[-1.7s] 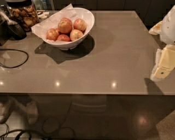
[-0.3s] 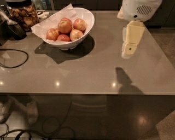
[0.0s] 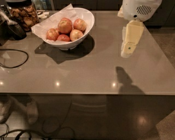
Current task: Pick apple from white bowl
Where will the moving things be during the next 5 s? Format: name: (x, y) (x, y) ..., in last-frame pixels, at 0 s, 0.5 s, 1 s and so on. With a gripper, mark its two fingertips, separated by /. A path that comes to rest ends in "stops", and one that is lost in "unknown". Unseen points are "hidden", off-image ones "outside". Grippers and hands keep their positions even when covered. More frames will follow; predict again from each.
robot gripper: (124, 56)/(118, 15) (110, 42)/(111, 6) (98, 31)/(102, 2) (87, 22)/(92, 0) (80, 19)/(85, 0) (74, 18)/(79, 0) (70, 19)/(75, 0) (68, 22)/(71, 0) (66, 25)/(69, 1) (65, 26)/(68, 4) (64, 25)/(67, 7)

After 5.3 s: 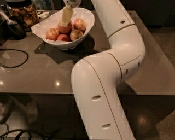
red-yellow apple: (65, 27) (65, 27) (65, 27) (65, 27) (65, 27) (65, 27) (65, 27) (64, 25) (64, 21) (62, 19) (59, 13)
robot gripper: (64, 26)/(67, 7) (63, 28)/(66, 10) (63, 30)/(66, 12) (64, 32)/(67, 14) (64, 33)/(67, 17) (65, 33)/(67, 20) (65, 32)/(67, 21) (65, 31)/(67, 20) (64, 27)/(66, 16) (63, 25)/(65, 14) (60, 19)/(62, 8)

